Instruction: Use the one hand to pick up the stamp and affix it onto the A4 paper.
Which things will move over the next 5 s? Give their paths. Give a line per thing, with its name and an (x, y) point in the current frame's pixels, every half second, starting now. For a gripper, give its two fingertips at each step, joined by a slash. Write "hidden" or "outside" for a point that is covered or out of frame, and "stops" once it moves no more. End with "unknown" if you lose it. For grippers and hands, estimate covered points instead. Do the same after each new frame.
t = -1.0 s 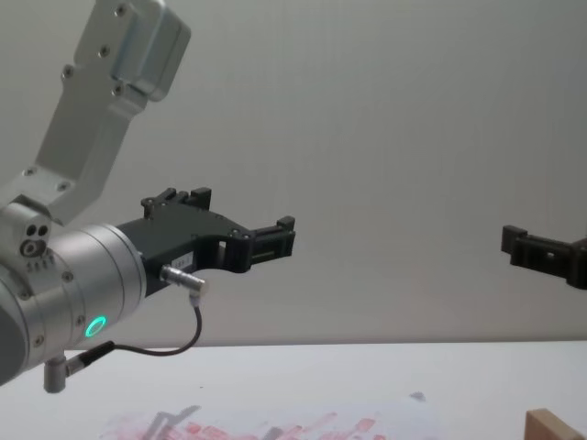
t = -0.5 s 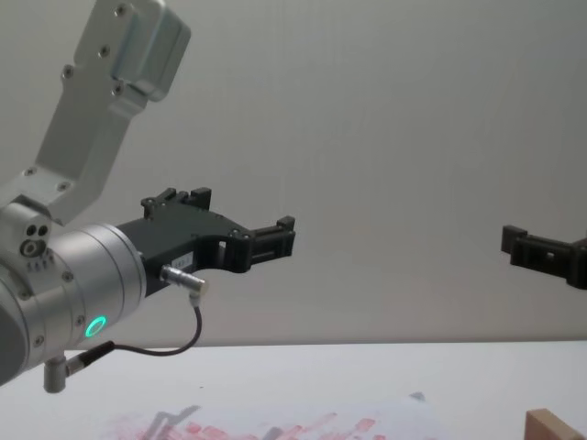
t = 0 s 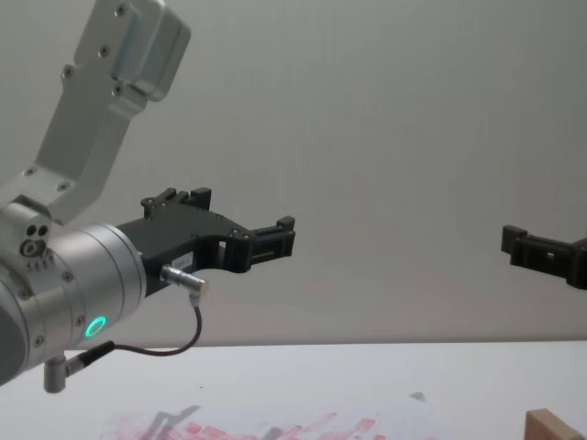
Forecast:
wooden stamp: (555, 437) (555, 437) (555, 437) (555, 437) (555, 437) (555, 437) (555, 437) (555, 437) (523, 401) (446, 360) (383, 370)
robot's right gripper: (499, 244)/(580, 229) (499, 245)/(580, 230) (516, 292)/outside (562, 359)/outside (544, 401)/outside (521, 437)/outside outside/(581, 428) outside/(563, 435) (509, 397)/(525, 391) (433, 348)/(448, 341) (368, 364)/(381, 358)

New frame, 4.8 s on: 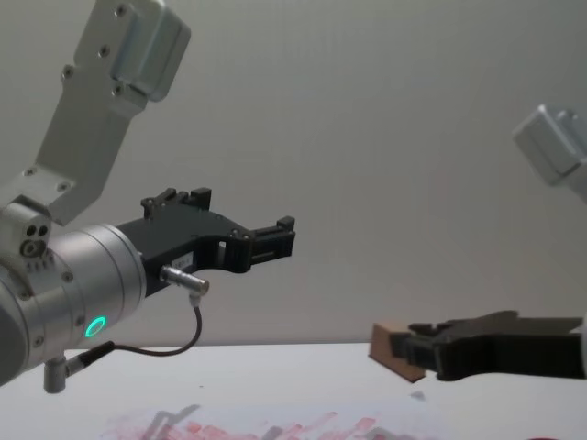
wooden stamp: (398, 352) (360, 397) (358, 413) (355, 428) (363, 401) (400, 316) (477, 347) (536, 398) (549, 428) (559, 438) (572, 438)
white paper with red marks: (273, 428) (273, 428) (273, 426) (273, 424) (278, 415) (281, 422) stops
robot's right gripper: (389, 349)/(403, 342) (353, 394)/(366, 389) outside outside (357, 406)/(368, 398) (394, 321)/(407, 314) (475, 329)/(490, 323) (531, 402)/(547, 398) outside outside outside

